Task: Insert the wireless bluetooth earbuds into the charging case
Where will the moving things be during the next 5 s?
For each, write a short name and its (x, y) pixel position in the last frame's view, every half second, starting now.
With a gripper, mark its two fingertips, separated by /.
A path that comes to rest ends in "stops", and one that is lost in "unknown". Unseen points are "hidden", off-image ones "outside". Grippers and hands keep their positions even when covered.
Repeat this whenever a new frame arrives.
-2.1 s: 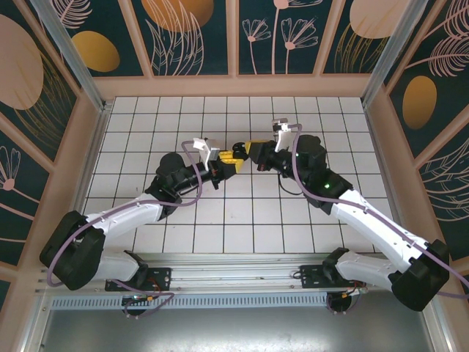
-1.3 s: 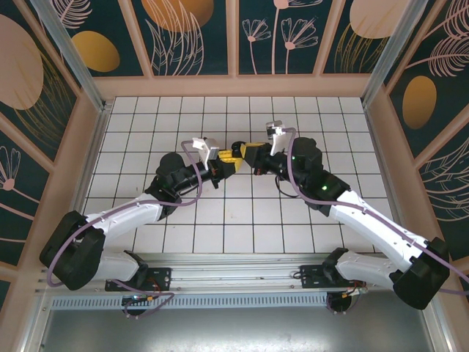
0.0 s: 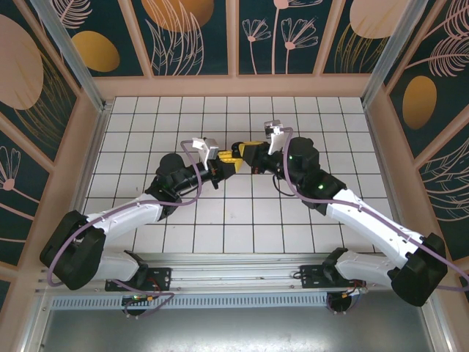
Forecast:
black charging case: (238, 150) (239, 151) (239, 151) (239, 152) (242, 153) (245, 153) (245, 154) (245, 155) (245, 157) stops
robot's left gripper: (239, 157)/(240, 159) (239, 157)/(240, 159) (239, 158)/(240, 160) (239, 157)/(240, 159) (243, 157)/(244, 160) (246, 158)/(246, 160) (244, 159)/(245, 162) (244, 160)/(245, 163) (245, 163)/(246, 166) stops
robot's right gripper: (242, 146)/(243, 146) (242, 148)/(244, 147) (239, 151)/(246, 148) (240, 144)/(249, 141) (249, 140)/(258, 139) (246, 153)/(252, 152) (247, 154)/(250, 153) (246, 149)/(249, 149) (243, 144)/(246, 145) (244, 144)/(247, 142) (250, 140)/(254, 140)

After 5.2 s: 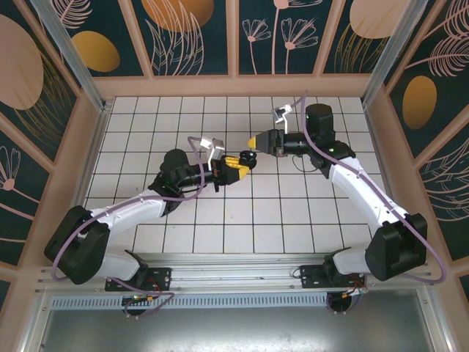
black charging case: (248, 160) (248, 161) (248, 162) (248, 163) (253, 153) (259, 147) (266, 150) (270, 154) (269, 153) (267, 157) (265, 160)
robot's left gripper: (246, 165)/(247, 168) (247, 165)/(248, 167) (247, 166)/(248, 168) (247, 167)/(247, 169) (252, 158)/(253, 160) (253, 158)/(254, 161) (234, 153)/(244, 160) (215, 149)/(227, 153) (206, 149)/(219, 151) (205, 149)/(218, 151) (181, 136)/(198, 135)
robot's right gripper: (249, 144)/(253, 145) (244, 151)/(247, 152) (244, 151)/(247, 152) (255, 144)/(259, 143) (252, 156)/(255, 155) (253, 154)/(254, 154) (270, 145)/(272, 147) (267, 152)/(270, 154) (269, 153)/(272, 156) (263, 158)/(268, 161) (267, 154)/(276, 158)

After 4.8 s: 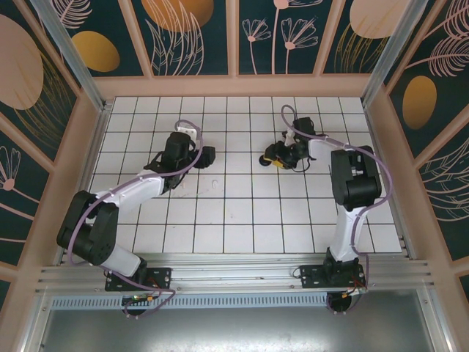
white charging case: hidden (199, 144) hidden hidden hidden (228, 143) (229, 141) (230, 144) (230, 144) (234, 142) (246, 137)
robot's left gripper: (193, 148)/(210, 149) (178, 132)/(193, 131) (189, 136)/(202, 139) (193, 145)/(205, 150) (197, 151)/(205, 154) (216, 143)/(222, 148) (227, 142)/(232, 149) (227, 146)/(233, 152) (228, 144)/(233, 150) (227, 142)/(236, 152) (223, 139)/(233, 149)
robot's right gripper: (265, 158)/(273, 163) (261, 154)/(270, 158) (259, 161)/(268, 164) (258, 160)/(267, 163) (258, 157)/(267, 160) (245, 145)/(254, 149) (237, 142)/(246, 146) (243, 131)/(252, 134) (229, 142)/(237, 144) (231, 143)/(234, 143) (250, 134)/(253, 133)

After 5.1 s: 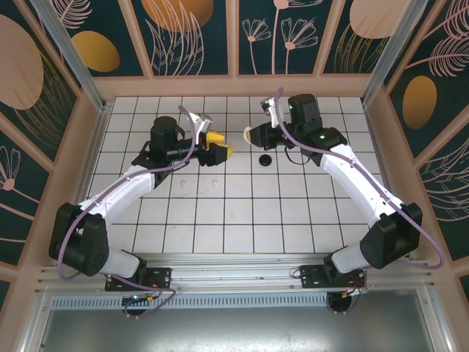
white charging case: (249, 135) (240, 146) (237, 149) (234, 151) (234, 150) (235, 149) (222, 149) (199, 150) (177, 151) (169, 153) (165, 155)
robot's left gripper: (224, 138)/(232, 148) (224, 148)/(227, 158) (232, 151)/(232, 158) (234, 153)/(234, 157) (234, 152)/(234, 154) (233, 153)/(234, 155) (225, 145)/(227, 147) (201, 149)/(203, 150) (174, 154)/(177, 155) (166, 160)/(170, 161) (163, 162)/(166, 163)
robot's right gripper: (249, 135)/(252, 133) (240, 146)/(242, 144) (235, 152)/(236, 150) (234, 153)/(235, 150) (234, 151)/(237, 146) (240, 139)/(244, 136) (252, 134)/(258, 133) (240, 151)/(247, 153) (194, 167)/(198, 168) (178, 175)/(185, 176) (179, 180)/(187, 180)

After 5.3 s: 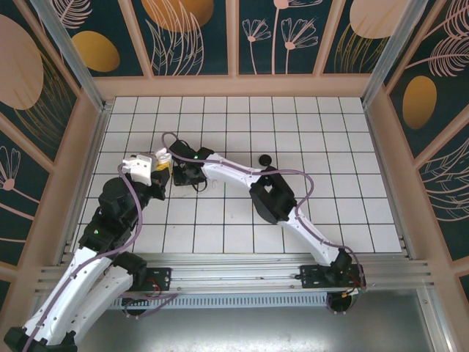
white charging case: (163, 156) (161, 156) (166, 158) (179, 160) (195, 160) (207, 163) (216, 167) (218, 168) (219, 168) (218, 166) (218, 163)
white earbud: hidden hidden hidden hidden hidden hidden (228, 159) (217, 164) stops
robot's left gripper: (162, 162)/(166, 163) (161, 161)/(164, 162) (164, 163)/(168, 164) (179, 162)/(182, 163) (190, 161)/(192, 162) (204, 165)/(206, 167) (213, 169)/(215, 171) (216, 169)/(217, 172) (218, 170)/(219, 173) (217, 164)/(219, 166) (218, 164)/(219, 166)
robot's right gripper: (180, 181)/(187, 180) (183, 182)/(187, 181) (188, 182)/(189, 181) (206, 169)/(207, 169) (230, 165)/(230, 165) (232, 154)/(232, 154) (228, 152)/(229, 151) (216, 158)/(217, 157) (217, 157)/(217, 156) (219, 156)/(220, 155) (218, 161)/(219, 160)

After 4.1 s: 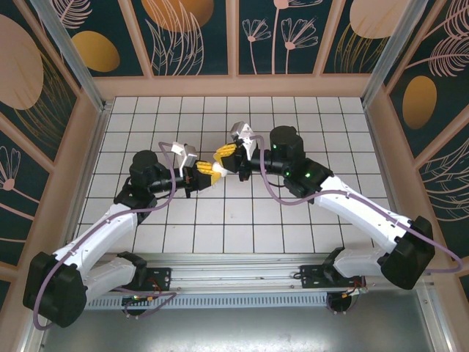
white charging case: (219, 168) (218, 165) (218, 163) (217, 161) (219, 162) (220, 163) (220, 163) (219, 162) (218, 161) (216, 161) (210, 162)
robot's right gripper: (217, 155)/(218, 154) (219, 157)/(220, 156) (218, 161)/(219, 160) (218, 153)/(218, 152) (220, 151)/(221, 150) (218, 154)/(219, 153) (219, 155)/(220, 154) (218, 161)/(220, 155) (218, 159)/(222, 152) (220, 154)/(224, 148) (208, 159)/(210, 156)

